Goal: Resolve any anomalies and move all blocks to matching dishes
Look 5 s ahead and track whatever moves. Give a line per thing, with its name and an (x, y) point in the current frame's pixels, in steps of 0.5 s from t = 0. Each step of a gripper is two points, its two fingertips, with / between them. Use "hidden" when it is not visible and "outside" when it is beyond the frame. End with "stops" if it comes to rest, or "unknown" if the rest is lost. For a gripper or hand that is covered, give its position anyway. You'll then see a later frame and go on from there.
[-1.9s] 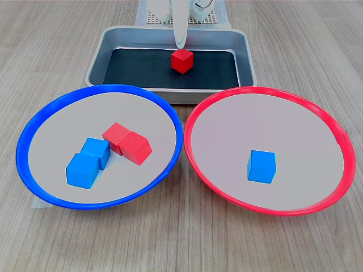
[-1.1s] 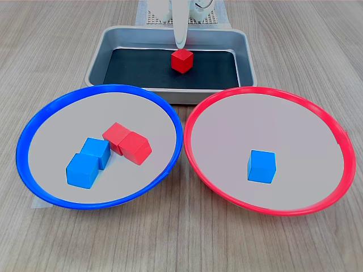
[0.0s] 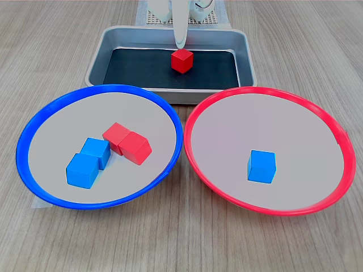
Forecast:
blue cube: (261, 167) (261, 167) (261, 167) (261, 167) (259, 161) (245, 131) (200, 139) (147, 157) (114, 168) (109, 169) (106, 168)
white gripper: (180, 48)/(180, 44) (187, 29)/(188, 25) (233, 91)/(242, 101) (261, 137)/(274, 157) (260, 151)/(270, 174) (244, 126)/(251, 147) (208, 121)/(214, 142) (167, 120)/(173, 144) (141, 123)/(145, 149) (136, 133)/(135, 161) (134, 135)/(129, 163)

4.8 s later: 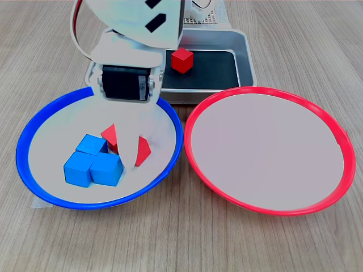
red cube: (134, 149) (137, 137) (198, 146) (272, 160) (265, 167) (265, 167) (265, 167) (264, 168) (264, 170) (263, 171) (261, 172)
red cube: (116, 139) (114, 136) (113, 135) (113, 135) (113, 135) (113, 135) (110, 134) (172, 140) (251, 148) (282, 154) (280, 158)
white gripper: (133, 139)/(129, 168) (136, 129)/(130, 155) (187, 126)/(198, 144) (250, 124)/(282, 134) (141, 78)/(151, 92) (108, 110)/(137, 123) (97, 125)/(128, 139) (152, 117)/(188, 131) (223, 103)/(267, 117) (214, 73)/(250, 86) (166, 44)/(188, 54)

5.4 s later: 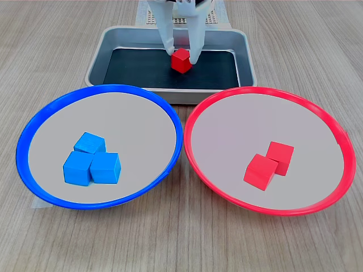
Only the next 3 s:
red cube: (182, 61) (186, 50) (207, 76) (236, 132) (242, 143) stops
white gripper: (171, 54)/(193, 63) (175, 46)/(192, 56) (198, 58)/(217, 67) (232, 93)/(254, 95) (220, 83)/(235, 82) (198, 61)/(202, 58) (184, 48)/(183, 43)

